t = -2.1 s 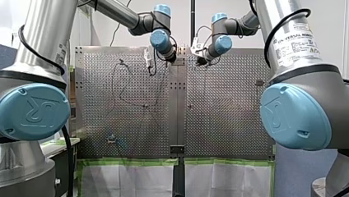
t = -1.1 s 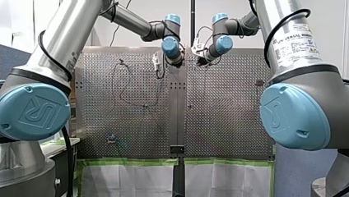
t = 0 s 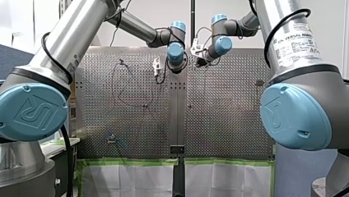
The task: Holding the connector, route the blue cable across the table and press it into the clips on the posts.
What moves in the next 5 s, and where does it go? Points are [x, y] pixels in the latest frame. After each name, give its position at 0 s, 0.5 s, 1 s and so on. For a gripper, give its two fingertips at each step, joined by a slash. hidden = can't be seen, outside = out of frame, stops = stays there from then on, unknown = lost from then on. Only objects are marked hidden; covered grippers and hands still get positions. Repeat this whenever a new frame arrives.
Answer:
blue cable with connector: [140, 101] [141, 102] [143, 104] [144, 105] [145, 105] [146, 105] [147, 105] stops
left gripper: [176, 71]/[179, 71] [176, 80]/[180, 80] [176, 91]/[180, 91] [176, 103]/[179, 103] [176, 111]/[179, 111] [176, 110]/[179, 110] [176, 109]/[180, 109] [176, 108]/[180, 108] [177, 108]/[181, 108] [182, 110]/[184, 110] [184, 110]/[187, 109]
right gripper: [196, 66]/[197, 67] [198, 78]/[200, 79] [201, 90]/[202, 92] [202, 101]/[204, 103] [204, 108]/[206, 109] [208, 110]/[209, 112] [212, 109]/[214, 111] [216, 108]/[218, 110] [218, 107]/[219, 109] stops

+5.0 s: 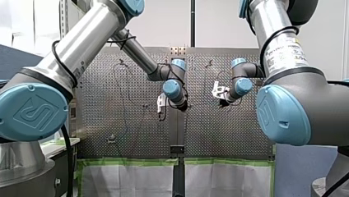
blue cable with connector: [149, 104] [150, 103] [151, 103] [151, 102] [151, 102] [151, 102] [151, 102] [151, 102] [151, 101] [152, 98] [154, 95]
left gripper: [184, 110]/[187, 109] [190, 110]/[193, 110] [197, 110]/[199, 110] [202, 112]/[204, 112] [205, 111]/[207, 111] [208, 104]/[210, 104] [209, 106]/[211, 106] [209, 106]/[211, 106] [209, 104]/[211, 104] [209, 95]/[211, 95] [209, 81]/[211, 81]
right gripper: [219, 106]/[220, 108] [221, 104]/[222, 105] [222, 101]/[224, 103] [223, 100]/[225, 101] [223, 100]/[225, 102] [223, 100]/[225, 102] [223, 100]/[224, 102] [222, 100]/[223, 101] [221, 97]/[223, 98] [221, 87]/[223, 89] [222, 74]/[224, 76]

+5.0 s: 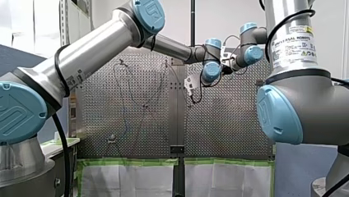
left gripper: [209, 81]/[211, 81] [208, 72]/[210, 72] [208, 67]/[210, 67] [204, 66]/[207, 66] [202, 69]/[204, 69] [202, 71]/[204, 71] [202, 73]/[204, 73] [202, 72]/[205, 72] [202, 66]/[206, 66] [197, 59]/[201, 59] [192, 51]/[196, 51]
right gripper: [222, 74]/[224, 76] [222, 64]/[224, 66] [221, 62]/[223, 64] [219, 64]/[221, 65] [221, 66]/[223, 67] stops

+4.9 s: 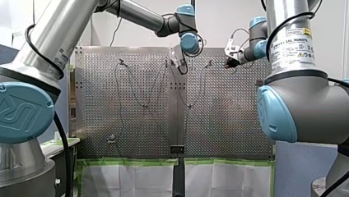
left gripper: [193, 53]/[197, 53] [188, 45]/[191, 45] [186, 48]/[190, 48] [187, 72]/[190, 72] [184, 89]/[188, 89] [179, 98]/[183, 98] [171, 107]/[175, 107] [156, 114]/[160, 114] [145, 120]/[148, 120] [142, 122]/[146, 122] [140, 124]/[144, 124]

